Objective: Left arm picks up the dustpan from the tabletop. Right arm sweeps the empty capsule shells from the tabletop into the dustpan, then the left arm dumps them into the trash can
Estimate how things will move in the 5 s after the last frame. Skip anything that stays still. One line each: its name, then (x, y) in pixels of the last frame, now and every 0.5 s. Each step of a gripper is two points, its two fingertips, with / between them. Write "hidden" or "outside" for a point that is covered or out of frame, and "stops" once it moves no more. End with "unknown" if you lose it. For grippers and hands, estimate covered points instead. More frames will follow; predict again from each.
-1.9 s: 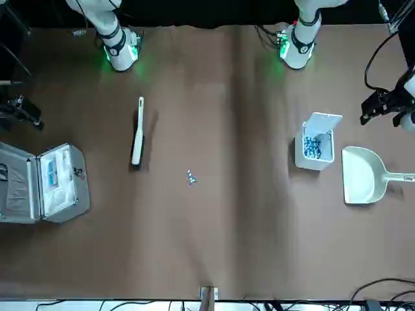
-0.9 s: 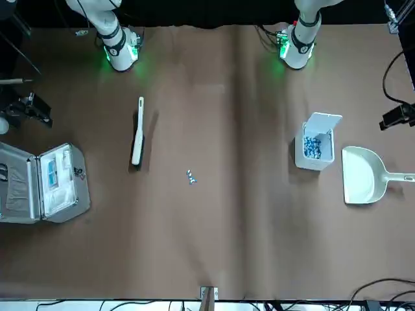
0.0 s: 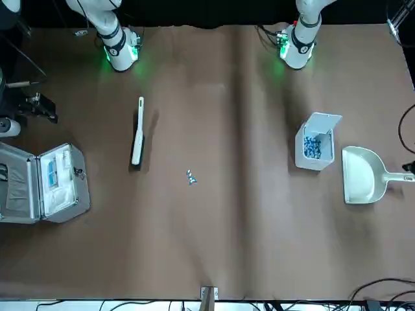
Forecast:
pale green dustpan: (370, 176) (370, 176) (370, 176) (370, 176) (370, 176) (370, 176) (370, 177) (371, 168) (379, 157) (388, 148) (374, 133)
left gripper: (56, 122)/(55, 108) (54, 115)/(53, 101) (71, 120)/(69, 108) (93, 124)/(91, 114) (113, 125)/(111, 116) (126, 123)/(126, 114) (137, 120)/(136, 112) (143, 121)/(143, 112) (146, 120)/(146, 111) (148, 118)/(148, 109) (148, 116)/(149, 108)
right gripper: (409, 172)/(403, 167) (413, 182)/(408, 171) (405, 185)/(407, 159) (402, 184)/(404, 160) (400, 184)/(402, 161) (400, 182)/(402, 164) (400, 179)/(402, 168) (404, 177)/(406, 168) outside outside (414, 148)/(414, 139)

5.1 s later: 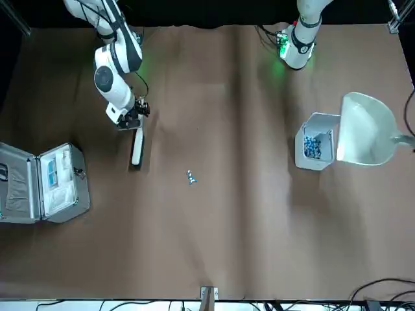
pale green dustpan: (372, 131) (324, 141) (285, 151) (263, 165) (252, 168) (239, 169) (229, 169) (227, 173) (226, 173) (224, 172) (222, 172)
white hand brush: (138, 135) (138, 135) (138, 135) (138, 135) (138, 135) (139, 135) (141, 135) (141, 135) (139, 139) (137, 144) (144, 154)
left gripper: (148, 116)/(149, 108) (147, 116)/(147, 107) (146, 115)/(147, 106) (145, 115)/(147, 106) (145, 115)/(147, 106) (145, 115)/(147, 107) (144, 115)/(146, 109) (144, 115)/(146, 109) (143, 118)/(144, 112) (142, 121)/(143, 115) (153, 133)/(154, 128)
right gripper: (414, 148)/(414, 139) (360, 156)/(362, 147) (318, 161)/(319, 153) (291, 168)/(292, 161) (278, 168)/(278, 161) (264, 168)/(264, 162) (253, 170)/(253, 163) (250, 173)/(250, 167) (248, 174)/(248, 167) (247, 174)/(247, 168) (244, 174)/(244, 168)

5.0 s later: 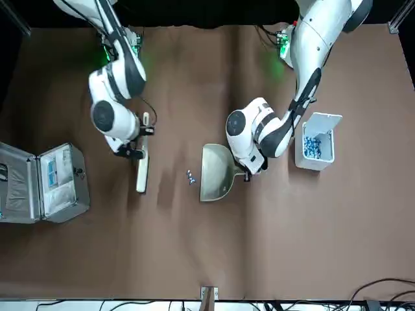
white hand brush: (144, 154) (163, 161) (171, 163) (175, 163) (179, 165) (182, 166) (188, 164) (195, 162) (206, 156) (211, 156) (212, 156)
blue and white capsule shells: (191, 178) (191, 178) (191, 178) (191, 178) (191, 178) (191, 178) (194, 178) hidden (214, 176) (221, 178) (225, 178)
left gripper: (153, 133)/(154, 128) (174, 143)/(174, 137) (180, 143)/(182, 138) (185, 143)/(186, 138) (189, 145)/(190, 139) (192, 145)/(193, 140) (198, 144)/(199, 138) (205, 142)/(206, 136) (215, 137)/(216, 132) (218, 136)/(219, 131) (219, 135)/(220, 130)

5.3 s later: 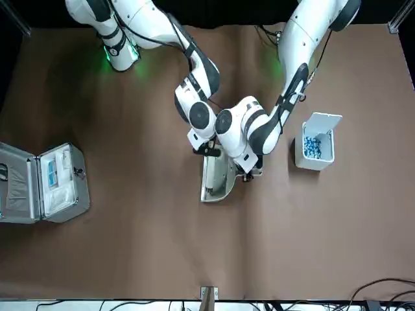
pale green dustpan: (223, 173) (222, 172) (218, 170) (212, 169) (210, 170) (225, 172) (258, 169) (289, 163) (310, 158) (325, 156) (340, 155)
white hand brush: (211, 155) (209, 155) (185, 159) (159, 164) (128, 168) (97, 177) (104, 171) (120, 149) (134, 130) stops
blue and white capsule shells: (225, 178) (225, 178) (220, 175) (216, 172) (217, 172) (230, 177) (261, 176) (291, 172) (312, 168) (327, 168) (342, 167)
left gripper: (219, 135)/(220, 130) (218, 134)/(219, 129) (192, 139)/(192, 133) (164, 144)/(164, 137) (133, 150)/(133, 143) (104, 156)/(105, 150) (109, 153)/(110, 146) (123, 131)/(124, 126) (138, 111)/(137, 106) (141, 110)/(140, 105) (142, 111)/(142, 106)
right gripper: (246, 177)/(246, 171) (245, 177)/(245, 170) (241, 176)/(241, 169) (237, 175)/(237, 169) (238, 177)/(238, 170) (257, 181)/(258, 173) (291, 183)/(293, 174) (322, 183)/(325, 173) (343, 182)/(346, 172) (359, 180)/(363, 171) (375, 179)/(379, 169)

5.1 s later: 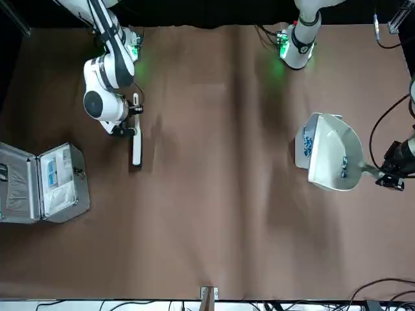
pale green dustpan: (342, 155) (342, 156) (353, 152) (355, 155) (356, 158) (357, 159) (355, 155) (352, 154) stops
blue and white capsule shells: (344, 167) (344, 168) (355, 164) (349, 158) (343, 152) (338, 147) (333, 146) (322, 148) (315, 148) stops
left gripper: (142, 111)/(142, 106) (146, 114)/(146, 109) (147, 116)/(147, 111) (149, 117)/(149, 112) (150, 118)/(150, 112) (151, 119)/(150, 113) (134, 129)/(133, 121) (88, 144)/(87, 133) (53, 146)/(52, 131) (46, 135)/(45, 119) (40, 124)/(38, 107)
right gripper: (377, 179)/(381, 169) (377, 178)/(380, 169) (391, 171)/(394, 162) (395, 172)/(397, 162) (399, 172)/(401, 162) (403, 170)/(404, 160) (402, 161)/(402, 151) (397, 159)/(397, 150) stops

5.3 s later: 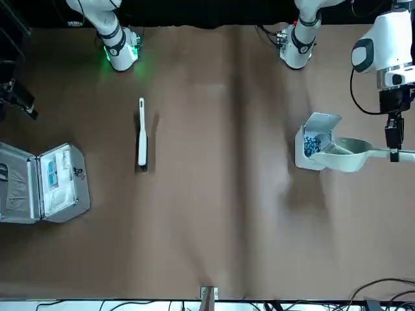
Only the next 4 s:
pale green dustpan: (351, 154) (358, 158) (369, 160) (384, 159) (388, 161) (383, 165) (379, 169) (378, 174) (376, 178)
right gripper: (394, 161)/(394, 151) (403, 167)/(403, 157) outside outside outside outside (411, 182)/(413, 172) (411, 185)/(413, 175) (409, 187)/(410, 178)

